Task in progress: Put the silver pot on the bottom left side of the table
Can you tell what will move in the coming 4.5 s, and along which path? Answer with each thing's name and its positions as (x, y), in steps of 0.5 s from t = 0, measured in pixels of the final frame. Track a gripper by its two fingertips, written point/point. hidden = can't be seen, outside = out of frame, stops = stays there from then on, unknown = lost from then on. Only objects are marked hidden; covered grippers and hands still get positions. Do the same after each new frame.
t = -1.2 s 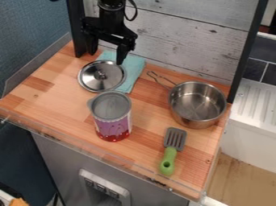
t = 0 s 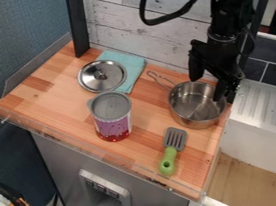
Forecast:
silver pot: (195, 104) (195, 104) (195, 104) (190, 101) (182, 98) (172, 89) (124, 81) (75, 80) (61, 81) (48, 83)
purple can with gray lid: (111, 116) (111, 116) (111, 116) (111, 116) (111, 116) (111, 116) (111, 116) (110, 115) (104, 111) (98, 107)
black robot gripper: (194, 81)/(216, 101) (189, 95)/(212, 117) (183, 109)/(205, 132) (183, 111)/(200, 128) (185, 112)/(194, 122) (184, 107)/(188, 110) (141, 96)/(145, 99) (96, 92)/(100, 95) (80, 94)/(85, 97) (65, 96)/(69, 98)

